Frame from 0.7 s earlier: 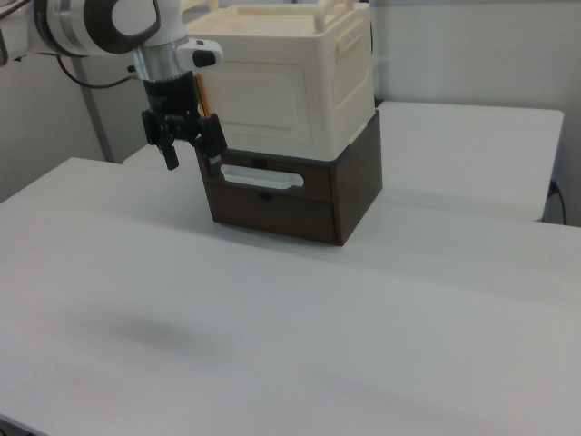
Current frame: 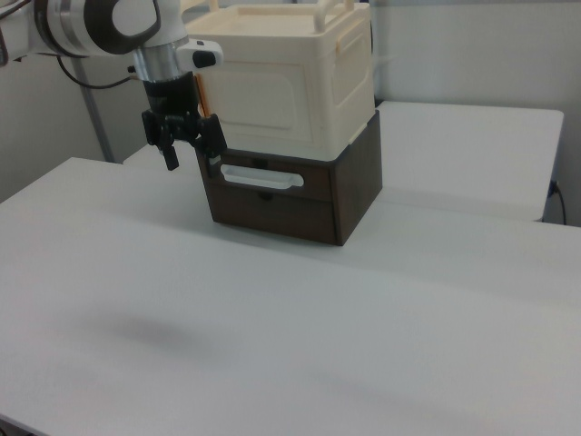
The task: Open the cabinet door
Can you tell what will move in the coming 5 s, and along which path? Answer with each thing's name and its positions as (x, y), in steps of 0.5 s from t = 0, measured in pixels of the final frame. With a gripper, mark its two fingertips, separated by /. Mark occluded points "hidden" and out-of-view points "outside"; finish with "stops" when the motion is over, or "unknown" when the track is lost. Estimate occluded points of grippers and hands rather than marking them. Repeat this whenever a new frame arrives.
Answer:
cream cabinet door with copper handle: (251, 100) (251, 100) (251, 100) (251, 100) (251, 100) (251, 100) (251, 100) (251, 100) (251, 100) (247, 107) (243, 114)
gripper: (214, 176)/(176, 169) (215, 172)/(178, 165) (215, 148)/(178, 145) (218, 113)/(183, 109) (224, 96)/(190, 92) (213, 91)/(179, 90) (214, 85)/(186, 86) (210, 89)/(196, 90) (202, 90)/(197, 90) (193, 105)/(184, 105) (202, 106)/(167, 108)

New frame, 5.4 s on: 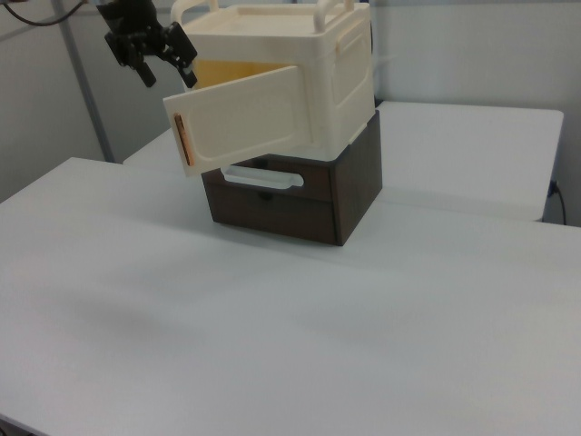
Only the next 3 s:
cream cabinet door with copper handle: (241, 120) (242, 122) (250, 125) (263, 129) (277, 134) stops
gripper: (192, 84)/(154, 84) (169, 82)/(131, 83) (181, 108)/(144, 107) (217, 133)/(179, 132) (219, 158)/(181, 156) (225, 167)/(187, 164) (225, 168)/(188, 164)

